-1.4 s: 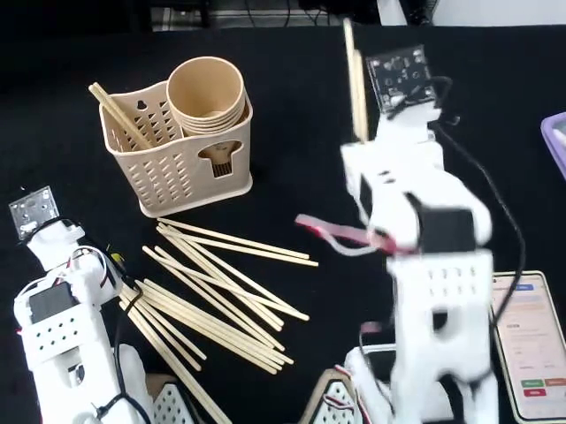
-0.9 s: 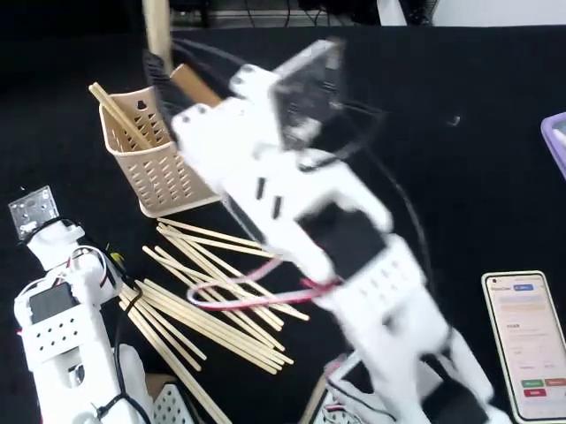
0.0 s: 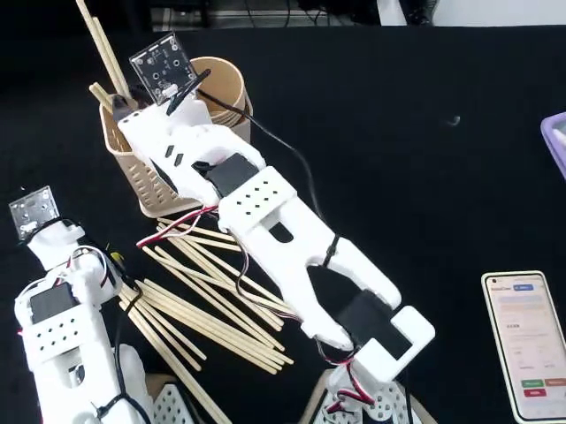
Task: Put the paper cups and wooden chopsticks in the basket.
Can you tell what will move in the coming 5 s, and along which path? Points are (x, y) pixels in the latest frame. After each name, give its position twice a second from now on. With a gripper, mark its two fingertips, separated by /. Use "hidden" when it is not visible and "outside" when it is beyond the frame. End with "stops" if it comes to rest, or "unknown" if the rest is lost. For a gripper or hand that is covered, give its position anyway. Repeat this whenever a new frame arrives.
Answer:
wooden chopstick: (113, 69) (122, 90) (131, 112) (138, 129) stops
wooden chopstick: (125, 86) (131, 100) (137, 115) (141, 126) stops
wooden chopstick: (233, 288) (233, 288) (233, 288) (232, 288) (231, 290) (228, 294) (224, 300) hidden (242, 281) (246, 278) (248, 276)
right gripper: (119, 96)/(134, 89) (165, 165)/(182, 154) (211, 234)/(230, 219) (248, 290)/(268, 272) (247, 293)/(264, 274) (241, 300)/(258, 279) (233, 308)/(250, 287) (228, 307)/(244, 288) (238, 291)/(252, 273) (252, 273)/(267, 254) (257, 267)/(273, 246)

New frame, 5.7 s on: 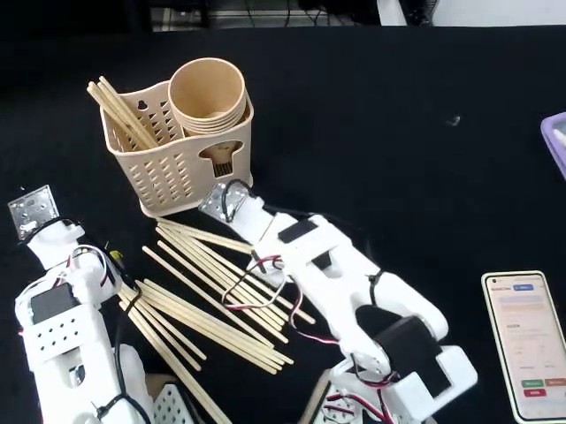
wooden chopstick: (232, 241) (270, 252) (286, 250) (286, 251) (290, 249) (294, 247) (300, 217) (229, 127) (145, 59) (111, 57) (118, 76)
wooden chopstick: (234, 246) (268, 255) (288, 257) (283, 267) (289, 262) (295, 256) (300, 223) (226, 132) (141, 64) (108, 61) (114, 86)
right gripper: (258, 260)/(268, 250) (290, 268)/(297, 259) (303, 268)/(312, 258) (280, 268)/(297, 253) (286, 263)/(300, 251) (293, 259)/(303, 249) (300, 231)/(311, 222) (226, 140)/(242, 132) (129, 53)/(149, 45) (98, 55)/(116, 49) (108, 79)/(128, 71)

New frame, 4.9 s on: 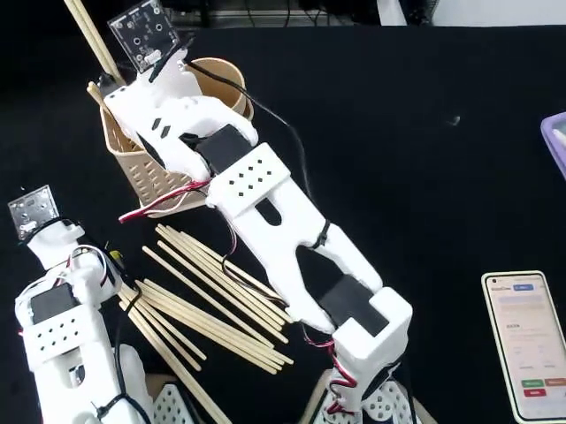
wooden chopstick: (111, 64) (145, 126) stops
wooden chopstick: (107, 67) (141, 162) stops
wooden chopstick: (223, 291) (223, 291) (223, 291) (223, 291) hidden (254, 276) (267, 283) (280, 291) (284, 292) stops
wooden chopstick: (219, 279) (219, 279) (219, 279) (219, 279) hidden (253, 267) (268, 270) (283, 273) (289, 277) (294, 280) (299, 284)
wooden chopstick: (221, 274) (221, 274) (221, 274) (221, 274) hidden (259, 274) (277, 278) (295, 282) (300, 282) stops
wooden chopstick: (230, 274) (230, 274) hidden hidden hidden (264, 272) (282, 273) (300, 275) (306, 264) (309, 251) (312, 238)
wooden chopstick: (248, 276) (248, 276) hidden hidden hidden (283, 285) (303, 284) (322, 284) (332, 277) (340, 270) (347, 262)
right gripper: (104, 76)/(122, 70) (123, 92)/(152, 78) (179, 212)/(204, 192) (216, 291)/(239, 265) (234, 289)/(251, 266) (256, 279)/(266, 264) (273, 279)/(285, 264) (291, 278)/(303, 264) (303, 270)/(315, 258) (315, 259)/(325, 249) (326, 249)/(335, 241)

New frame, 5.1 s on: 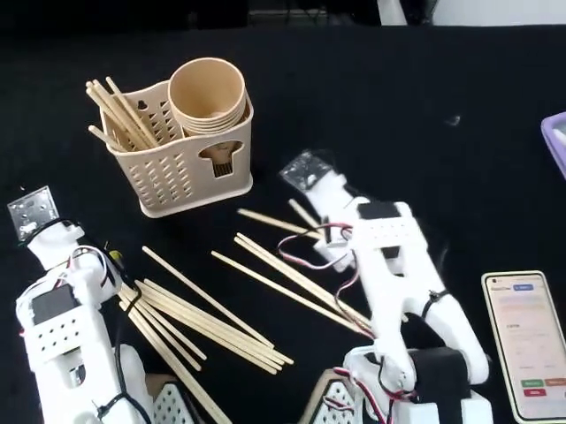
wooden chopstick: (313, 236) (314, 240) (314, 241) (303, 264) (301, 270) (301, 270) (301, 270) (301, 270) (301, 270) (301, 270) (302, 265)
wooden chopstick: (348, 261) (348, 263) (348, 264) (348, 264) (341, 281) (343, 285) stops
right gripper: (328, 246)/(337, 239) (328, 253)/(343, 243) (322, 253)/(341, 241) (309, 261)/(335, 246) (309, 261)/(328, 247) (300, 272)/(320, 258) (301, 273)/(321, 260) (305, 272)/(323, 259) (307, 271)/(324, 259) (302, 275)/(314, 266) (303, 271)/(312, 264)

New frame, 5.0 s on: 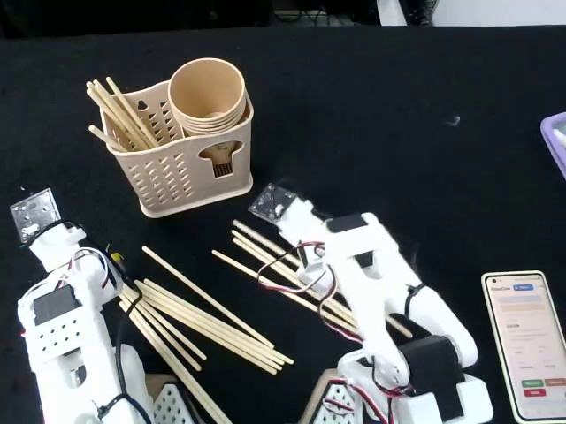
wooden chopstick: (302, 265) (314, 258) (317, 257) (319, 256) (322, 254) (320, 256) (295, 233) (233, 176) (171, 119) (85, 85) (62, 79)
wooden chopstick: (346, 284) (354, 283) (350, 281) (347, 279) (343, 277) (340, 275) (313, 251) (248, 194) (184, 137) (100, 102) (77, 97)
right gripper: (303, 271)/(312, 264) (318, 267)/(329, 258) (317, 262)/(327, 254) (315, 258)/(325, 250) (314, 254)/(324, 246) (310, 252)/(319, 245) (287, 235)/(298, 227) (239, 195)/(252, 185) (190, 154)/(206, 143) (85, 100)/(102, 88) (43, 73)/(61, 62)

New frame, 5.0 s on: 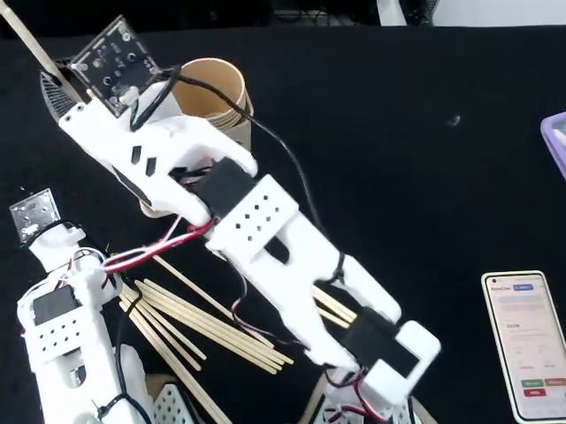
wooden chopstick: (62, 79) (88, 64) (113, 53) (125, 80) (137, 107) (144, 123) stops
wooden chopstick: (77, 97) (103, 80) (125, 69) (128, 92) (132, 114) (134, 128) stops
right gripper: (43, 73)/(61, 62) (57, 36)/(74, 26) (96, 42)/(112, 34) (148, 117)/(167, 105) (201, 193)/(222, 175) (251, 250)/(272, 231) (295, 282)/(316, 266) (301, 290)/(317, 274) (300, 296)/(317, 281) (302, 291)/(310, 281) (304, 288)/(313, 279)

